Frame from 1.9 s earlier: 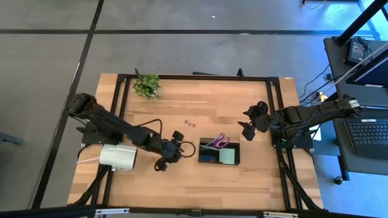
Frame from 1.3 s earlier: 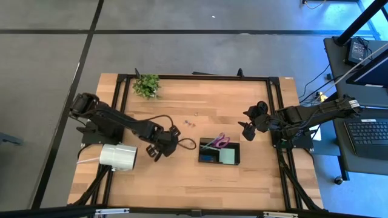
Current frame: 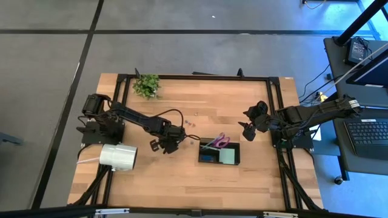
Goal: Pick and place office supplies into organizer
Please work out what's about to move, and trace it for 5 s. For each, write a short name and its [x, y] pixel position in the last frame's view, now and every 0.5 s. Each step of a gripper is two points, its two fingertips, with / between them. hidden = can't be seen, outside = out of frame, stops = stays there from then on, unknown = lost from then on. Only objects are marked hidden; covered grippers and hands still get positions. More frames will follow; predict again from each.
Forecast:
robot's left gripper: [174, 143]/[170, 145] [173, 143]/[169, 145] [171, 143]/[168, 145] [171, 144]/[170, 145] [174, 144]/[172, 146] [181, 150]/[179, 151] [195, 158]/[193, 159] [204, 160]/[203, 162] [207, 156]/[206, 158] [206, 155]/[205, 158] [202, 153]/[200, 156]

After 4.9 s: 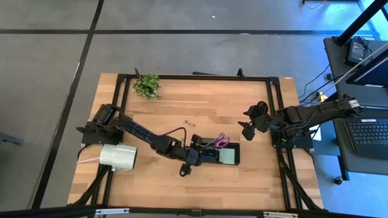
robot's left gripper: [204, 153]/[203, 157] [183, 142]/[182, 146] [182, 136]/[180, 141] [183, 136]/[181, 140] [182, 139]/[180, 143] [182, 139]/[181, 142] [182, 141]/[181, 142] [185, 145]/[185, 147] [201, 153]/[201, 155] [205, 155]/[204, 157] [204, 156]/[204, 158]

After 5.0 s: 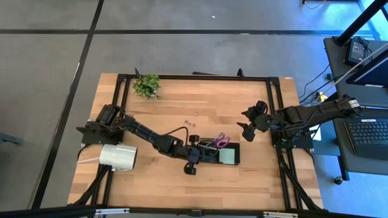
robot's left gripper: [204, 156]/[204, 158] [204, 155]/[203, 159] [188, 153]/[187, 157] [186, 141]/[185, 148] [185, 144]/[185, 150] [184, 145]/[183, 150] [183, 145]/[183, 149] [183, 146]/[183, 148] [183, 155]/[183, 157] [199, 155]/[199, 156] [204, 153]/[204, 155]

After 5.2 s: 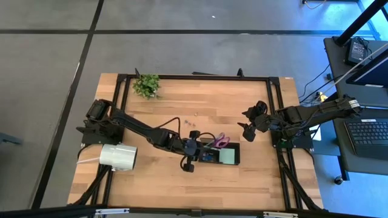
robot's left gripper: [205, 154]/[205, 155] [205, 157]/[204, 158] [204, 156]/[204, 159] [204, 156]/[203, 159] [189, 152]/[188, 156] [186, 145]/[183, 148] [194, 137]/[191, 140] [191, 142]/[188, 143] stops

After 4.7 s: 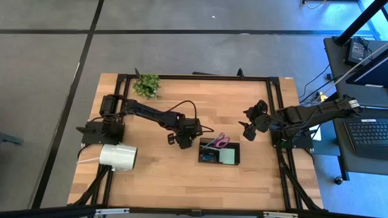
robot's left gripper: [193, 140]/[188, 142] [192, 144]/[187, 145] [191, 144]/[187, 146] [189, 144]/[185, 146] [185, 147]/[180, 149] [185, 148]/[181, 150] [186, 146]/[181, 149] [188, 143]/[184, 146] [188, 146]/[184, 149] stops

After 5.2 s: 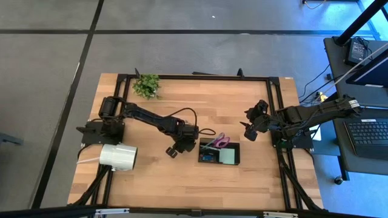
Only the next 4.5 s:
robot's left gripper: [186, 147]/[184, 150] [186, 148]/[185, 149] [187, 147]/[186, 148] [195, 149]/[194, 150] [201, 158]/[199, 159] [204, 157]/[203, 158] [204, 157]/[203, 159] [203, 155]/[200, 158] [186, 144]/[184, 148] [185, 117]/[186, 123]

